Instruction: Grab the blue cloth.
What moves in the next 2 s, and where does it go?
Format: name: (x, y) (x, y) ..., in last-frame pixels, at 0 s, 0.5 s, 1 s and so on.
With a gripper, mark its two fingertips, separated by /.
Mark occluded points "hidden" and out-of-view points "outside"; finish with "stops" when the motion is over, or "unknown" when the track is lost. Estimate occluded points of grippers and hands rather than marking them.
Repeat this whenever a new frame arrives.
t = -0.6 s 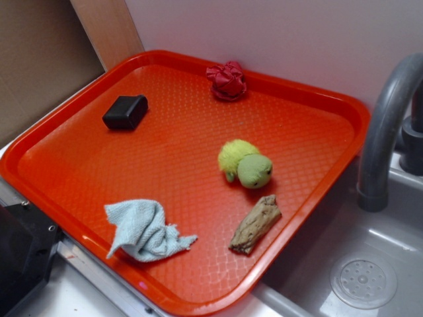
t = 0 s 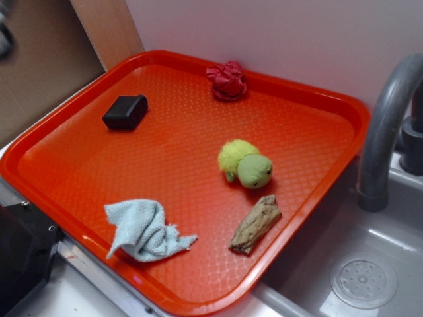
light blue cloth: (145, 232) (146, 232) (147, 233) (134, 222) (120, 211)
robot's right gripper: outside/(7, 59) (79, 166)/(105, 186) (138, 212)/(158, 246) (161, 224)/(171, 245) (141, 221)/(146, 232)

